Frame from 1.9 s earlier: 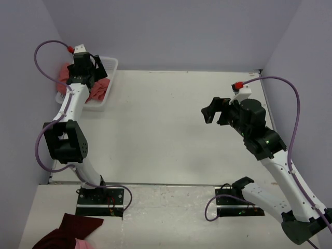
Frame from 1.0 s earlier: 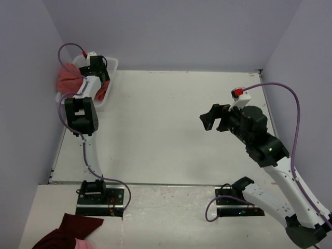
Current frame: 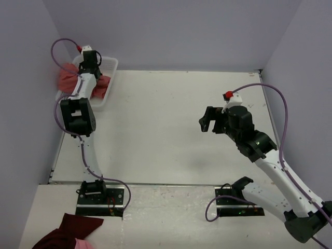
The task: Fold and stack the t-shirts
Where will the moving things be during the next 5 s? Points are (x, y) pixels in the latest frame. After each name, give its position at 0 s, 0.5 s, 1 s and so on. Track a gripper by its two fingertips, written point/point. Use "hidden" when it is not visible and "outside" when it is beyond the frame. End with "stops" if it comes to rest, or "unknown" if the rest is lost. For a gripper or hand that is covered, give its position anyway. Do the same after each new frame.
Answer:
salmon-red t-shirt: (83, 82) (103, 62) (122, 70) (140, 96) (159, 123) (161, 126) (164, 124) (168, 122) (180, 124) (198, 131) (186, 122)
robot's left gripper: (93, 74)/(93, 74) (85, 3)/(85, 3) (118, 17)/(118, 17) (165, 65)/(165, 65) (118, 80)/(134, 76) (123, 88)/(139, 86) (125, 95)/(140, 92) (124, 100)/(140, 98) (125, 106)/(141, 105) (127, 108)/(141, 109) (128, 110)/(141, 112)
robot's right gripper: (200, 120)/(218, 119) (204, 114)/(223, 116) (208, 112)/(227, 117) (209, 114)/(228, 118) (189, 134)/(205, 132) (175, 154)/(183, 152) (173, 159)/(179, 158) (183, 150)/(183, 150) (202, 95)/(202, 95) (198, 67)/(198, 67) (228, 60)/(228, 60)

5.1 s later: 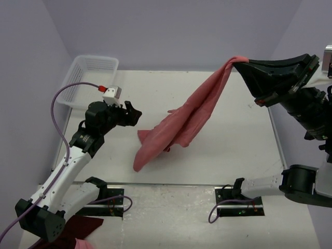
salmon-red t-shirt: (184, 120) (180, 153) (180, 151) (179, 152) (179, 153) (179, 148) (179, 143) (180, 138) (185, 141) (185, 135) (185, 113)
robot's left gripper: (128, 110)/(141, 112) (130, 113)/(143, 115) (144, 123)/(146, 123) (153, 141)/(161, 143) (169, 149)/(176, 151) (174, 155)/(175, 155) (171, 126)/(171, 126) (128, 86)/(128, 86) (71, 78)/(71, 78) (131, 65)/(131, 65) (130, 75)/(130, 75)
robot's right gripper: (230, 58)/(230, 58) (202, 78)/(202, 78) (212, 72)/(212, 72) (214, 94)/(214, 94) (216, 98)/(216, 98) (216, 98)/(216, 98) (221, 97)/(221, 97) (270, 71)/(270, 71) (316, 120)/(316, 120) (266, 57)/(266, 57) (240, 36)/(240, 36)

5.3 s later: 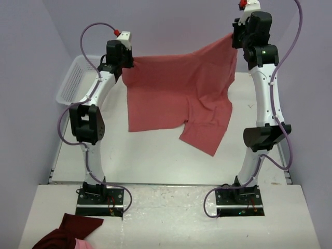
salmon-red t-shirt: (185, 93) (184, 98) (182, 103) stops
robot's left gripper: (133, 60)/(133, 60) (122, 62)/(138, 62) (131, 112)/(145, 110) (127, 118)/(142, 115) (127, 118)/(143, 116) (126, 119)/(141, 116) (127, 125)/(143, 124) (128, 131)/(138, 129) (129, 127)/(136, 126) (130, 128)/(134, 127) (133, 127)/(133, 127)
robot's right gripper: (233, 36)/(236, 36) (227, 52)/(246, 53) (217, 130)/(224, 132) (216, 140)/(222, 143) (216, 145)/(222, 148) (218, 146)/(218, 146) (216, 140)/(216, 140) (219, 135)/(219, 135) stops

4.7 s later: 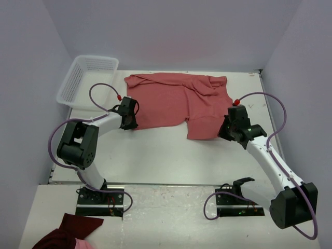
salmon-red t-shirt: (181, 102) (182, 104) (179, 110) (186, 104) (185, 128) (190, 138) (180, 148) (161, 166) (176, 137) (190, 111) (190, 108)
robot's left gripper: (131, 127)/(134, 127) (131, 124)/(131, 124) (121, 92)/(121, 92) (89, 49)/(89, 49) (75, 53)/(75, 53) (70, 54)/(70, 54) outside (62, 40)/(62, 40) (135, 74)/(135, 74) (140, 79)/(140, 79) (142, 65)/(142, 65)
robot's right gripper: (219, 134)/(219, 134) (223, 132)/(223, 132) (241, 102)/(241, 102) (293, 65)/(293, 65) (319, 92)/(319, 92) (331, 102)/(331, 102) outside (314, 93)/(314, 93) (227, 60)/(227, 60) (242, 60)/(242, 60) (237, 70)/(237, 70)

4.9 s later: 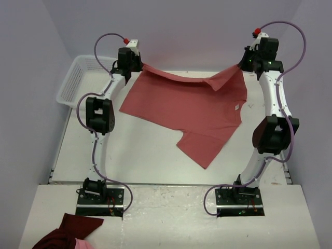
salmon-red t-shirt: (191, 108) (186, 110) (183, 111) (185, 108) (187, 108) (188, 124) (180, 146) (184, 138) (186, 133) (183, 135) (179, 137)
robot's left gripper: (143, 65)/(143, 65) (136, 66)/(136, 66) (135, 71)/(136, 71) (136, 76)/(136, 76) (131, 42)/(131, 42) (78, 52)/(78, 52) (110, 47)/(110, 47) (140, 91)/(140, 91) (141, 83)/(141, 83) (136, 85)/(136, 85) (133, 100)/(133, 100)
robot's right gripper: (239, 65)/(239, 65) (234, 77)/(234, 77) (226, 93)/(226, 93) (226, 96)/(226, 96) (251, 39)/(251, 39) (306, 105)/(306, 105) (288, 73)/(288, 73) (235, 75)/(235, 75) (232, 72)/(232, 72) (233, 87)/(233, 87) (225, 116)/(225, 116)

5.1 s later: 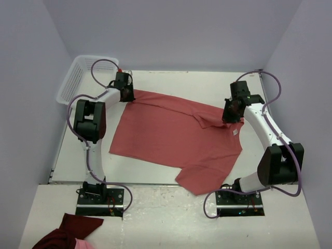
robot's left gripper: (132, 100)/(132, 100) (132, 98)/(132, 98) (131, 96)/(131, 96) (130, 104)/(130, 104) (128, 106)/(131, 106) (123, 100)/(136, 98) (133, 105)/(145, 104) (153, 113)/(159, 113) (190, 123)/(194, 123) (196, 125)/(200, 125) (197, 128)/(202, 129)
robot's right gripper: (224, 122)/(224, 122) (228, 123)/(228, 123) (232, 120)/(232, 120) (232, 127)/(232, 127) (231, 130)/(231, 130) (229, 132)/(237, 134) (217, 120)/(224, 121) (214, 119)/(219, 120) (220, 126)/(224, 127) (218, 128)/(223, 129) (218, 129)/(223, 130)

